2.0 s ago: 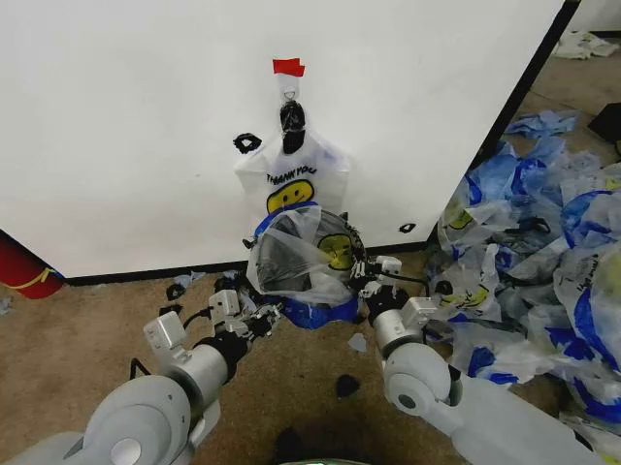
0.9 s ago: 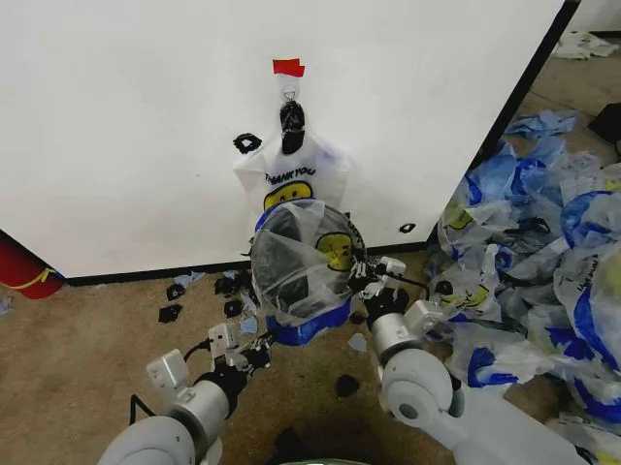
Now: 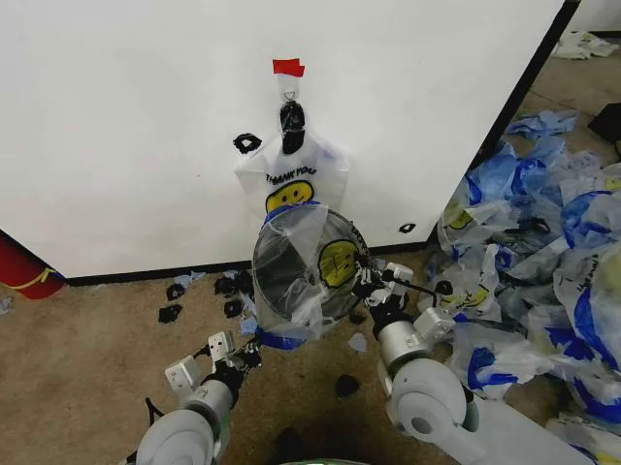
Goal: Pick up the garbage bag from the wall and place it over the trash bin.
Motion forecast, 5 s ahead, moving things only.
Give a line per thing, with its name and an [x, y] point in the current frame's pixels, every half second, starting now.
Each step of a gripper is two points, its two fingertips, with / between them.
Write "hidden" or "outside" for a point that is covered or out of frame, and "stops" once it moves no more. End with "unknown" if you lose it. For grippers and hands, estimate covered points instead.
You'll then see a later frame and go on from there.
translucent smiley garbage bag with blue handles: [309, 272] [310, 272] [312, 272] [316, 272] [315, 274] [310, 274] [298, 271] [291, 283] [292, 292] [298, 300] [303, 306]
round black trash bin: [310, 266] [310, 269] [314, 271] [317, 272] [317, 274] [311, 275] [299, 274] [291, 289] [293, 297] [299, 305] [303, 311]
robot's left gripper: [260, 335]/[260, 335] [253, 334]/[256, 333] [246, 331]/[261, 324] [231, 336]/[265, 323] [197, 305]/[230, 294] [237, 268]/[246, 263] [272, 268]/[272, 268] [302, 294]/[302, 294] [313, 294]/[313, 294] [318, 301]/[318, 301] [321, 297]/[322, 297]
robot's right gripper: [360, 251]/[359, 251] [360, 254]/[360, 254] [362, 254]/[362, 254] [364, 253]/[364, 253] [366, 257]/[366, 257] [358, 254]/[357, 254] [346, 247]/[346, 247] [327, 253]/[326, 253] [329, 260]/[328, 260] [334, 264]/[334, 264] [337, 273]/[337, 273]

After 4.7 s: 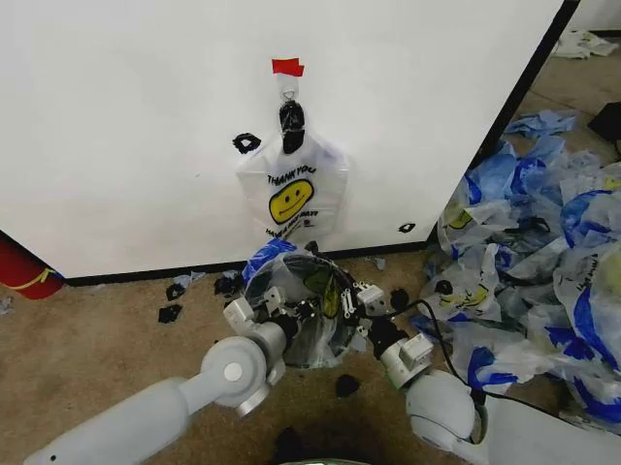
translucent smiley garbage bag with blue handles: [301, 304] [304, 307] [307, 309] [309, 307] [307, 290] [308, 296] [310, 307] [311, 323] [308, 319] [311, 312] [313, 310]
round black trash bin: [302, 309] [305, 312] [307, 315] [309, 313] [307, 297] [308, 302] [309, 312] [310, 325] [309, 321] [311, 316] [313, 311]
robot's left gripper: [319, 300]/[319, 300] [325, 295]/[326, 295] [331, 289]/[331, 289] [338, 291]/[338, 291] [345, 297]/[345, 297] [350, 292]/[350, 292] [338, 289]/[338, 288] [340, 280]/[340, 280] [340, 287]/[340, 287] [332, 287]/[332, 287] [323, 289]/[323, 289]
robot's right gripper: [336, 269]/[336, 269] [340, 277]/[340, 277] [343, 280]/[343, 281] [347, 271]/[346, 271] [345, 254]/[345, 254] [346, 261]/[346, 261] [344, 271]/[344, 271] [342, 281]/[342, 281] [343, 276]/[343, 276] [346, 271]/[346, 271] [356, 276]/[356, 276]

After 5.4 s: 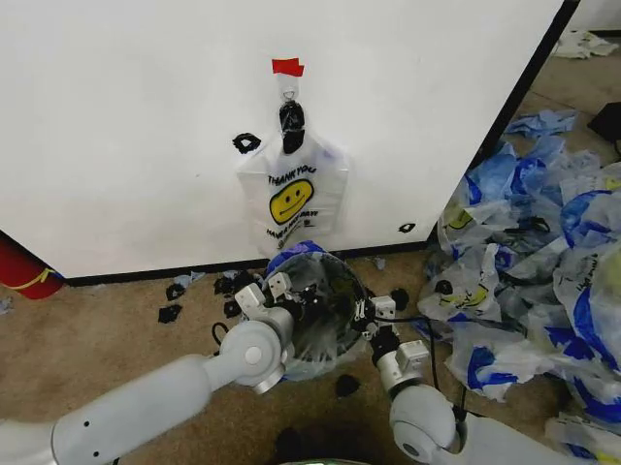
translucent smiley garbage bag with blue handles: [314, 311] [320, 312] [319, 309] [301, 319] [289, 335] [289, 342] [288, 336] [287, 328] [287, 325] [289, 325] [293, 325]
round black trash bin: [314, 308] [319, 309] [318, 306] [305, 310] [292, 322] [292, 326] [291, 323] [290, 319] [290, 317] [293, 317] [296, 316]
robot's left gripper: [315, 284]/[315, 284] [324, 286]/[324, 286] [326, 282]/[326, 282] [290, 258]/[291, 258] [265, 253]/[265, 253] [262, 261]/[262, 261] [261, 266]/[261, 265] [259, 269]/[259, 269] [259, 270]/[259, 270] [261, 273]/[261, 273] [263, 274]/[263, 273]
robot's right gripper: [358, 282]/[358, 282] [362, 279]/[362, 280] [360, 280]/[360, 280] [345, 292]/[345, 292] [333, 311]/[333, 311] [335, 317]/[334, 317] [337, 319]/[334, 319] [349, 317]/[328, 313] [357, 318]/[323, 313] [370, 324]/[339, 320] [371, 326]/[342, 323]

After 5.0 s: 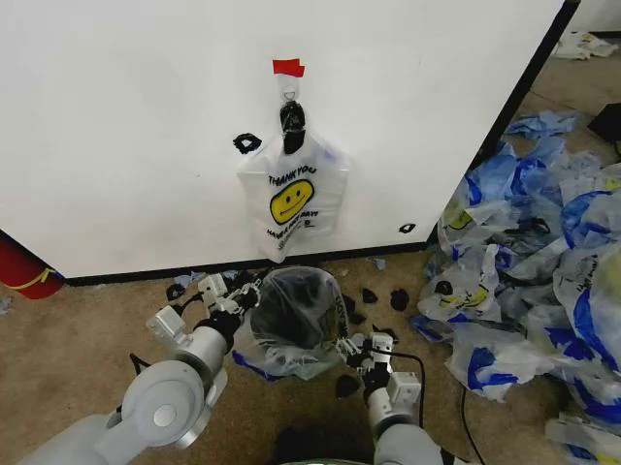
robot's left gripper: [263, 274]/[263, 273] [265, 275]/[265, 275] [265, 276]/[265, 276] [266, 277]/[266, 277] [265, 277]/[265, 277] [266, 279]/[266, 279] [268, 281]/[268, 281] [276, 282]/[276, 282] [319, 304]/[319, 304] [326, 296]/[327, 296] [330, 290]/[330, 290]
robot's right gripper: [371, 326]/[342, 323] [361, 319]/[337, 318] [349, 317]/[327, 317] [339, 313]/[317, 316] [344, 316]/[320, 318] [355, 325]/[331, 327] [357, 318]/[332, 320] stops

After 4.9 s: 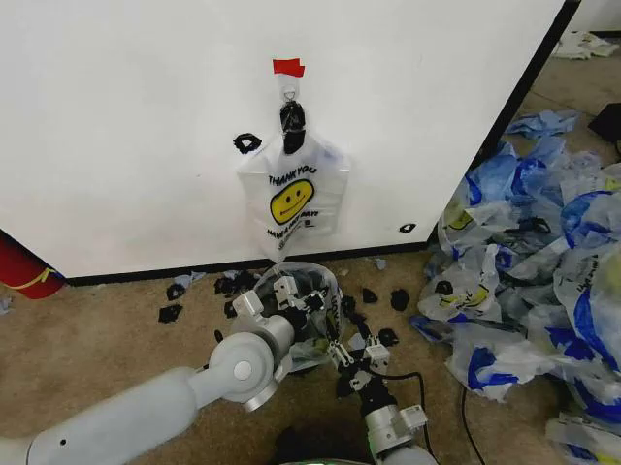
robot's left gripper: [329, 289]/[329, 289] [338, 296]/[338, 296] [348, 302]/[348, 302] [347, 302]/[347, 302] [345, 295]/[345, 295] [342, 288]/[342, 287] [337, 275]/[337, 275] [324, 259]/[328, 258] [305, 266]/[327, 261] [287, 269]/[317, 261] [284, 271]/[313, 262]
robot's right gripper: [354, 316]/[330, 319] [354, 313]/[331, 316] [356, 313]/[334, 315] [357, 313]/[335, 316] [359, 319]/[337, 323] [358, 320]/[337, 325] [361, 319]/[340, 324] [364, 321]/[346, 324] [355, 320]/[338, 322] [337, 318]/[320, 319] [351, 326]/[332, 326]

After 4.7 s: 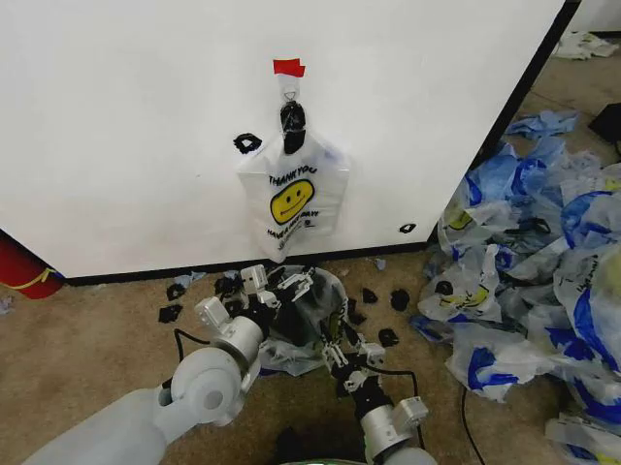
robot's left gripper: [286, 269]/[315, 260] [280, 269]/[308, 260] [242, 246]/[277, 241] [176, 240]/[219, 235] [142, 251]/[186, 244] [140, 245]/[182, 240] stops
robot's right gripper: [341, 322]/[322, 323] [352, 328]/[335, 328] [382, 268]/[363, 268] [549, 226]/[511, 217] [542, 278]/[491, 269] [511, 277]/[461, 270] stops

